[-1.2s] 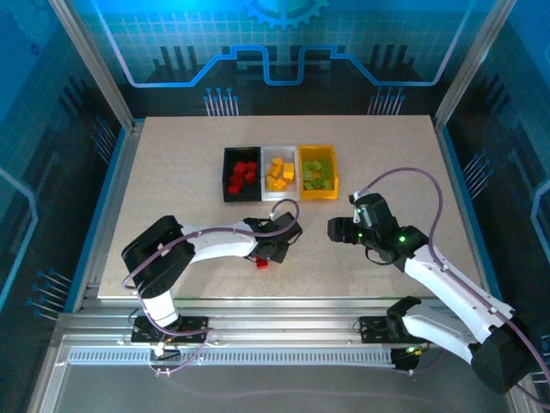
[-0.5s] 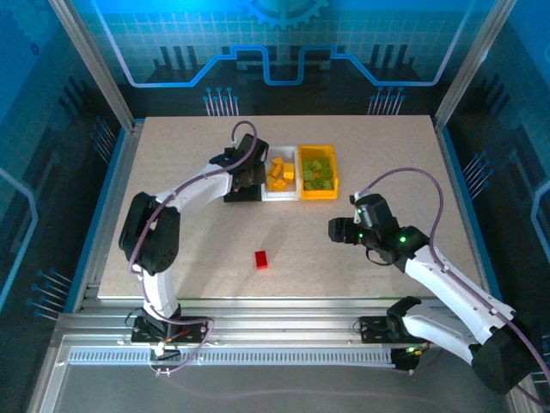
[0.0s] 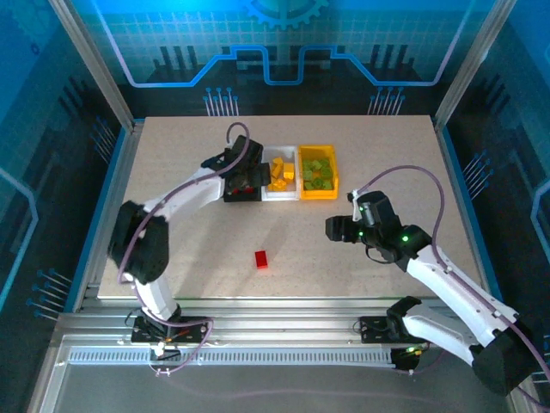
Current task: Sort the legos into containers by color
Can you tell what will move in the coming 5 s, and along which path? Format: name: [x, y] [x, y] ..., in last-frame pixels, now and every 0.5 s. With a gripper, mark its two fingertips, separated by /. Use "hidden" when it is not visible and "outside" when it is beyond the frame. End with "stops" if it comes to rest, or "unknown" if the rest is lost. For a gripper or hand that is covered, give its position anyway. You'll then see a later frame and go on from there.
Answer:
red lego brick: [261, 259] [261, 259] hidden hidden hidden hidden [247, 185] stops
robot's left gripper: [234, 178]/[262, 175] [246, 236]/[275, 244] [253, 262]/[270, 267] [256, 259]/[265, 262] [240, 208]/[249, 207] [241, 174]/[253, 172] [220, 173]/[249, 165] [167, 189]/[200, 185] [173, 194]/[203, 192] stops
robot's right gripper: [330, 224]/[352, 223] [304, 245]/[322, 235] [305, 247]/[324, 235] [306, 245]/[325, 234] [308, 241]/[329, 231] [313, 239]/[334, 229] [315, 232]/[344, 223] [332, 212]/[366, 211] [356, 208]/[389, 212] [365, 197]/[398, 196] [360, 195]/[389, 193]

